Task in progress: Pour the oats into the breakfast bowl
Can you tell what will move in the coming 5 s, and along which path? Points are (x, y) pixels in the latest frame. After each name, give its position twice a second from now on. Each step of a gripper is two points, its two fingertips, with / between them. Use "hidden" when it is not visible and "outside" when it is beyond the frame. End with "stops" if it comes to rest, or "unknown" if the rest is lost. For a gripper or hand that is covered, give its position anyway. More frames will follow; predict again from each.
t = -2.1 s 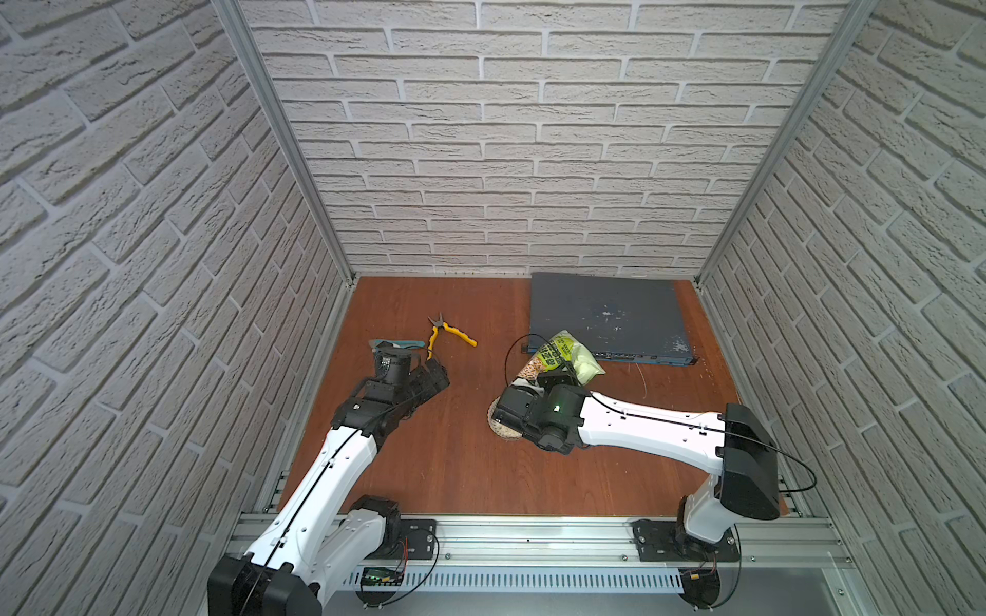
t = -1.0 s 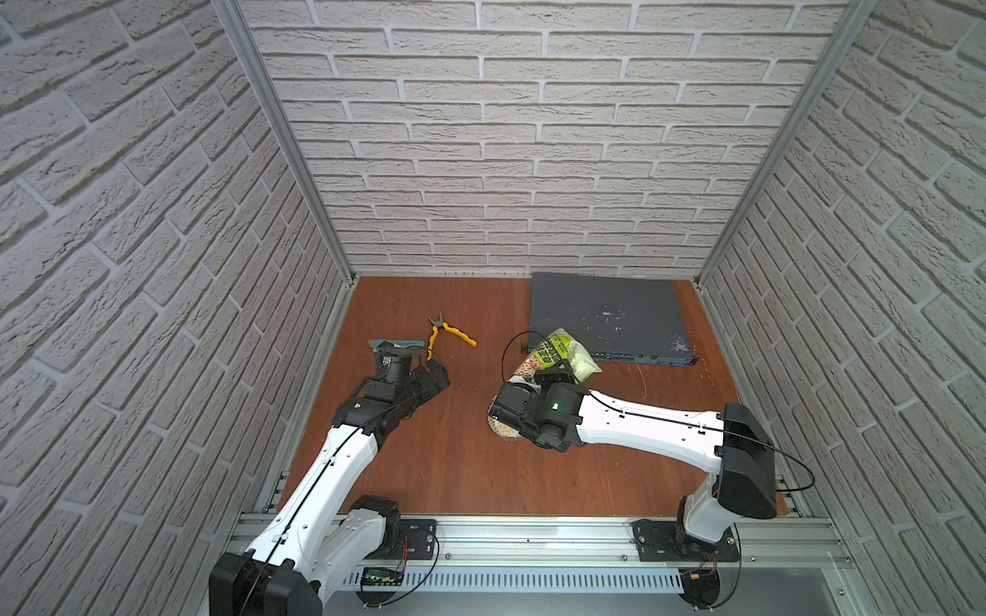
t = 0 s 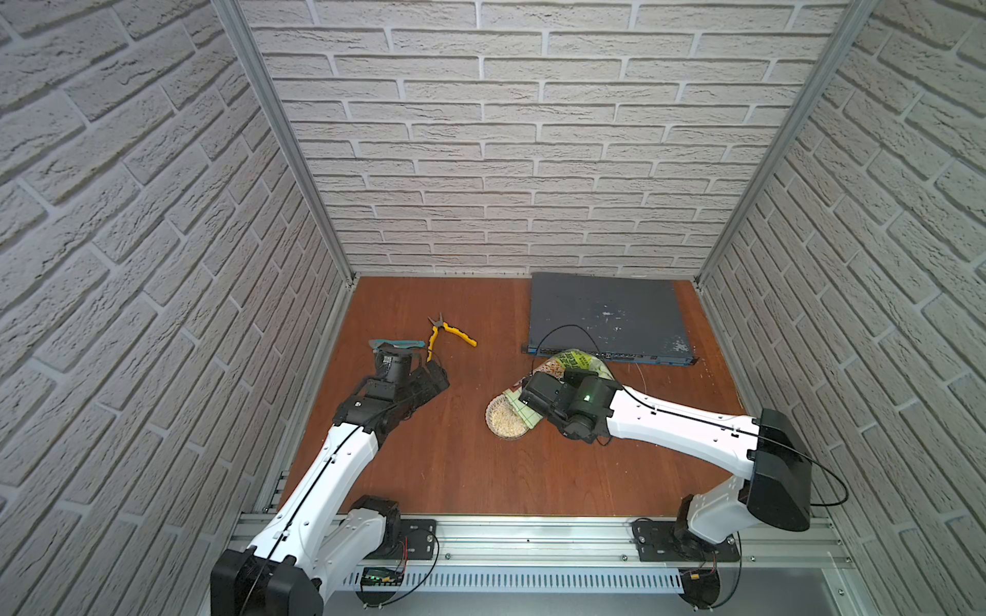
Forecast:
green oats bag: (564, 385) (565, 391) (556, 387) (537, 378) (533, 377) (558, 377) (592, 393) (591, 404) (592, 408) (567, 403) (547, 408)
patterned bowl of oats: (508, 414) (508, 414) (508, 414) (507, 417) (507, 417) (507, 417) (507, 417) (507, 417) (507, 417) (501, 420) (475, 423)
robot's left gripper: (417, 391)/(448, 369) (416, 386)/(446, 364) (413, 377)/(441, 355) (414, 357)/(442, 340) (412, 342)/(443, 330) (440, 315)/(472, 324) (518, 340)/(532, 380) (538, 348)/(548, 386) (549, 370)/(551, 385) (532, 387)/(532, 387) (519, 388)/(519, 389)
robot's right gripper: (584, 379)/(584, 372) (594, 390)/(597, 383) (583, 398)/(588, 392) (552, 393)/(559, 387) (556, 379)/(572, 362) (587, 366)/(587, 366) (612, 376)/(613, 376) (612, 392)/(612, 391) (611, 390)/(612, 389) (601, 382)/(601, 381) (582, 386)/(583, 382)

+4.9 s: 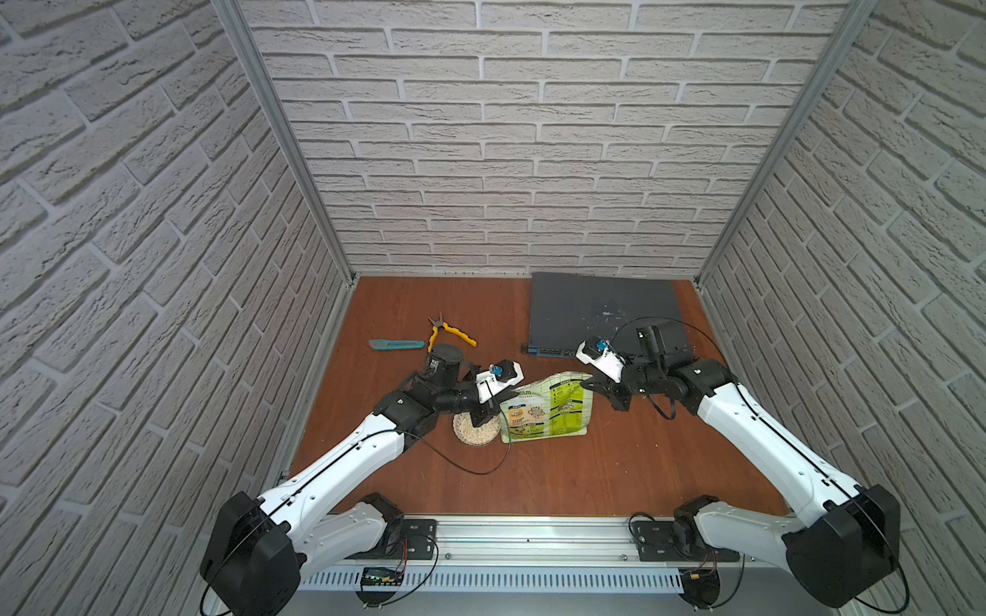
robot's right gripper: (583, 385)/(583, 383) (572, 387)/(573, 382) (564, 388)/(565, 381) (556, 390)/(557, 385) (546, 388)/(546, 387) (536, 391)/(536, 386) (533, 387)/(533, 386) (527, 387)/(527, 379) (528, 384)/(528, 382) (544, 380)/(544, 374) (557, 375)/(557, 372)

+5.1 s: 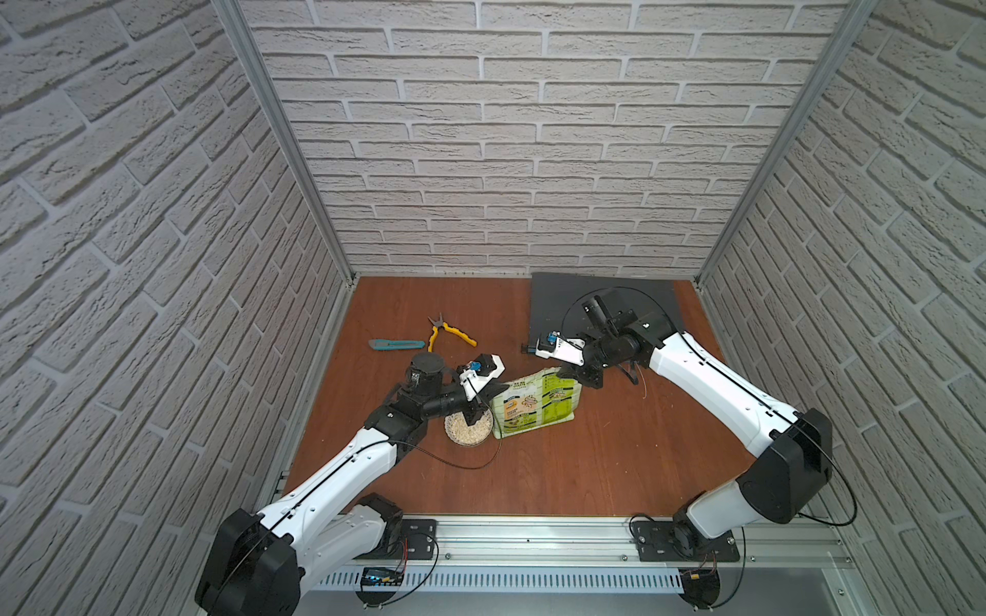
robot's left gripper: (510, 382)/(510, 383) (512, 380)/(512, 381) (524, 369)/(528, 381) (530, 372)/(532, 376) (526, 368)/(529, 375) (517, 370)/(518, 372) (514, 378)/(514, 379) (513, 377)/(514, 378) (513, 377)/(513, 378) (510, 372)/(513, 379) (473, 346)/(498, 372)
robot's right gripper: (560, 375)/(561, 371) (578, 373)/(579, 367) (582, 372)/(582, 371) (583, 374)/(583, 373) (585, 373)/(586, 372) (585, 375)/(587, 370) (552, 375)/(552, 368) (540, 380)/(540, 376) (532, 375)/(532, 375) (534, 378)/(535, 361) (584, 349)/(607, 318)

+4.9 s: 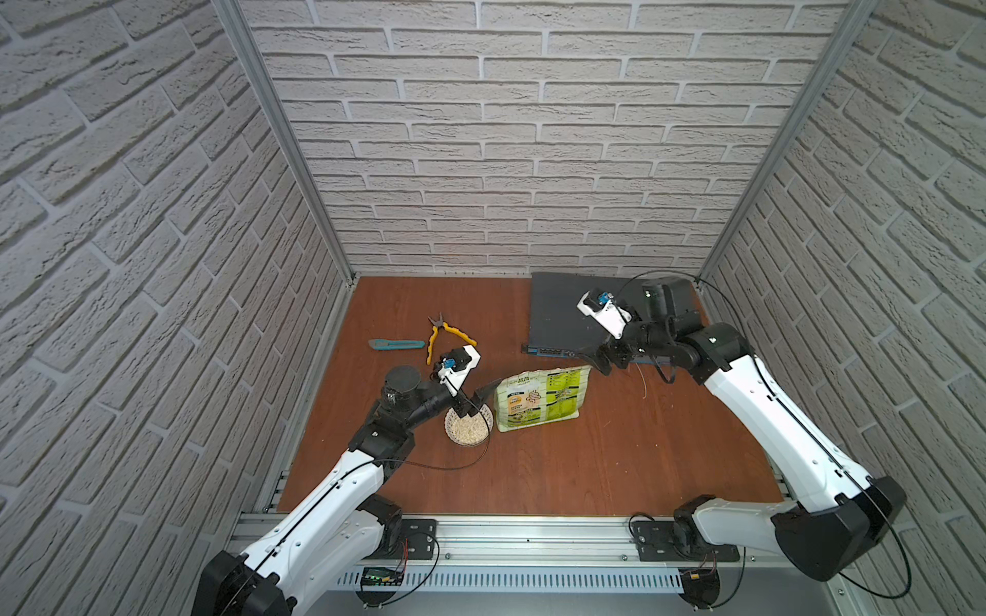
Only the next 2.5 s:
robot's left gripper: (483, 352)/(503, 377) (392, 346)/(433, 347) (362, 371)/(402, 360) (371, 368)/(409, 361) (381, 359)/(416, 355) (381, 355)/(416, 351)
robot's right gripper: (575, 353)/(595, 319) (631, 362)/(670, 358) (638, 367)/(675, 370) (628, 353)/(662, 354) stops

